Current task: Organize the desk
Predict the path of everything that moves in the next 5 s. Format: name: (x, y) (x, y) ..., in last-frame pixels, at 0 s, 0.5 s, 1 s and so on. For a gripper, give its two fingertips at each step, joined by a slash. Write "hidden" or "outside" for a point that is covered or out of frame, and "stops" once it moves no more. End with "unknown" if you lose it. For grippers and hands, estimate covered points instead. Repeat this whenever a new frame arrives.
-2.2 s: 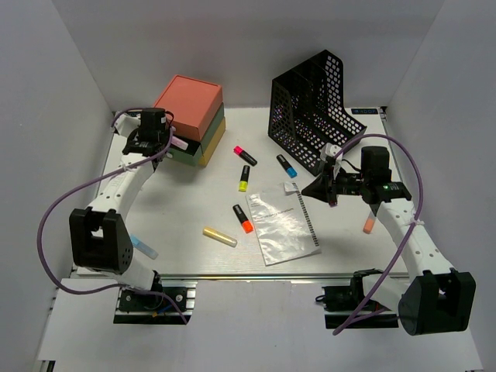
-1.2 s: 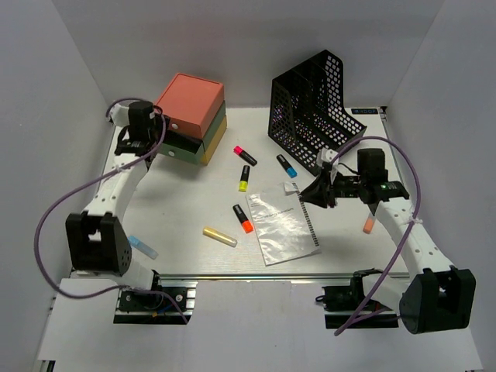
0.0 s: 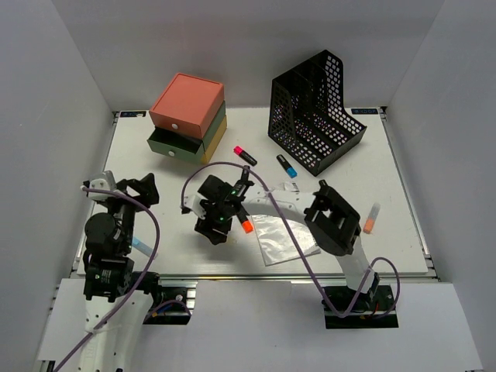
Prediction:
pastel yellow highlighter: (220, 236) (221, 236) (221, 234) (220, 230) hidden (174, 135) (175, 135) hidden hidden (186, 139) (186, 139)
robot's left gripper: (126, 178)/(151, 173) (127, 179)/(152, 173) (126, 179)/(151, 173) (127, 180)/(151, 174) (125, 180)/(150, 173) (125, 180)/(149, 174) (125, 180)/(150, 174) (125, 180)/(150, 174) (127, 179)/(150, 174) (158, 175)/(160, 175) (172, 177)/(189, 181)
robot's right gripper: (214, 243)/(217, 229) (217, 240)/(221, 227) (216, 237)/(217, 232) (210, 208)/(210, 202) (181, 141)/(183, 134) (173, 142)/(175, 136) (170, 136)/(172, 130) (174, 140)/(178, 131) (179, 134)/(179, 134) (266, 129)/(266, 129) (324, 175)/(325, 175)

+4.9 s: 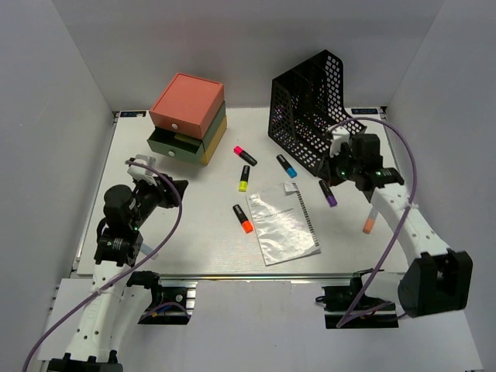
pastel orange highlighter: (371, 218) (371, 218) (371, 218) (371, 218) (371, 218) (371, 218) (371, 218) (371, 217) (369, 209) (368, 187) (305, 143)
robot's right gripper: (317, 174)/(317, 174) (338, 183)/(358, 187) (361, 194)/(383, 202) (369, 211)/(390, 220) (364, 212)/(384, 220) (363, 208)/(381, 216) (361, 207)/(378, 215) (368, 209)/(378, 213) (369, 209)/(375, 211) (364, 185)/(370, 185) (300, 135)/(304, 130)

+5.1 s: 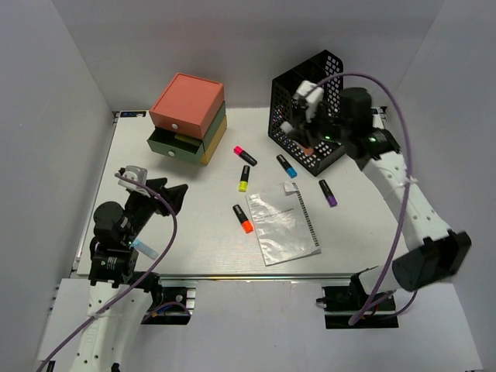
pastel orange highlighter: (298, 139) (206, 143) (186, 137) (184, 135) (180, 142) (180, 143) (180, 143) (180, 143) (181, 143) hidden hidden
green drawer: (178, 145) (178, 145) (178, 145) (178, 145) (178, 145) (178, 145) (178, 145) (179, 145) (181, 141) (184, 136) (184, 134)
robot's left gripper: (167, 178)/(186, 183) (155, 179)/(176, 183) (152, 179)/(173, 183) (152, 179)/(173, 183) (152, 179)/(173, 183) (168, 178)/(168, 178) (182, 182)/(182, 182) (181, 166)/(181, 166) (183, 161)/(186, 154) (188, 161)/(192, 149) (190, 158)/(194, 146)
robot's right gripper: (286, 134)/(290, 129) (195, 143)/(196, 137) (175, 135)/(178, 129) (176, 126)/(180, 121) (173, 134)/(181, 121) (197, 126)/(197, 126) (272, 178)/(272, 178) (291, 181)/(291, 181) stops

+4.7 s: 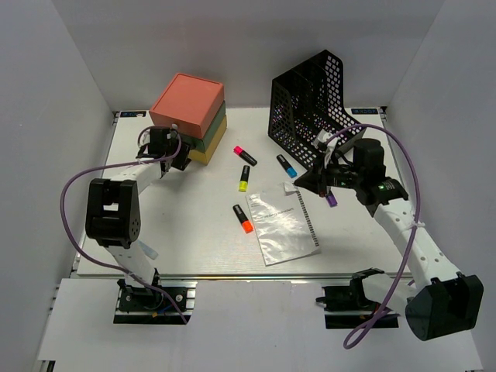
robot's left gripper: (190, 159)/(194, 147) (191, 155)/(191, 155) (174, 161)/(174, 160) (181, 161)/(182, 154) (180, 155)/(180, 148) (179, 153)/(180, 146) (181, 156)/(181, 149) (182, 155)/(183, 148) (182, 161)/(183, 153) (183, 157)/(183, 149) (185, 154)/(185, 148)
robot's right gripper: (294, 181)/(294, 181) (294, 182)/(294, 182) (293, 185)/(293, 185) (293, 190)/(294, 188) (293, 192)/(293, 190) stops

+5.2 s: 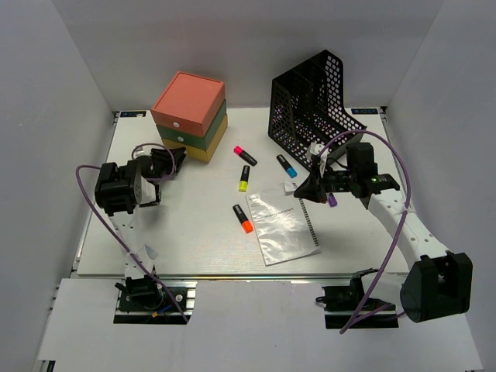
yellow drawer: (188, 146) (188, 146) (186, 150) (185, 154) (184, 157) stops
black highlighter with orange cap: (243, 219) (243, 219) (243, 219) (243, 219) (243, 219) (243, 219) (243, 219) (243, 219) (243, 218) (242, 218) (213, 193)
robot's left gripper: (185, 154)/(184, 148) (185, 153)/(184, 149) (183, 157)/(182, 154) (179, 170)/(179, 166) (174, 174)/(175, 163) (182, 167)/(182, 167) (230, 192)/(238, 189) (235, 210)/(250, 208) (236, 217)/(249, 214) (238, 218)/(245, 215) (215, 202)/(221, 198)
robot's right gripper: (293, 194)/(294, 192) (293, 194)/(294, 192) (293, 194)/(294, 192) (293, 194)/(294, 192) (294, 194)/(294, 192) (297, 190)/(297, 190) (305, 183)/(313, 176) (313, 178)/(321, 173) (314, 177)/(323, 171) (317, 176)/(325, 171) (322, 173)/(322, 173)

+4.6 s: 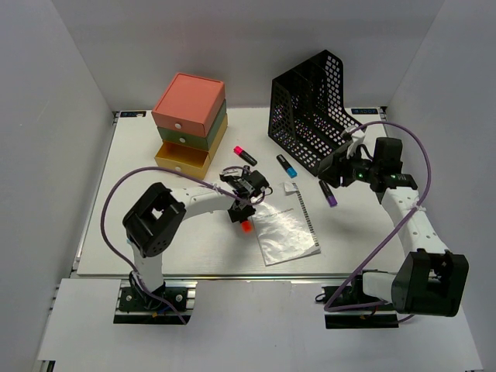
black highlighter with orange cap: (242, 218) (208, 189) (187, 157) (185, 153) (192, 161) stops
black highlighter with purple cap: (328, 193) (328, 193) (328, 193) (328, 193) (328, 193) (328, 193) (328, 193) (328, 193) (325, 192) (295, 171) (223, 167)
robot's left gripper: (238, 218)/(245, 215) (207, 193)/(213, 188) (184, 161)/(188, 154) (184, 156)/(186, 149) (182, 155)/(186, 145) (191, 168)/(202, 162) (184, 171)/(199, 173) (179, 171)/(195, 173) (177, 171)/(194, 172) (171, 170)/(189, 170) (151, 170)/(172, 168)
robot's right gripper: (318, 175)/(326, 170) (322, 173)/(322, 173) (322, 173)/(322, 173) (322, 173)/(322, 173) (319, 176)/(323, 173) (328, 180)/(336, 174) (329, 200)/(340, 193) (323, 199)/(334, 193) (326, 197)/(331, 193) (305, 175)/(309, 169) (222, 169)/(223, 162)

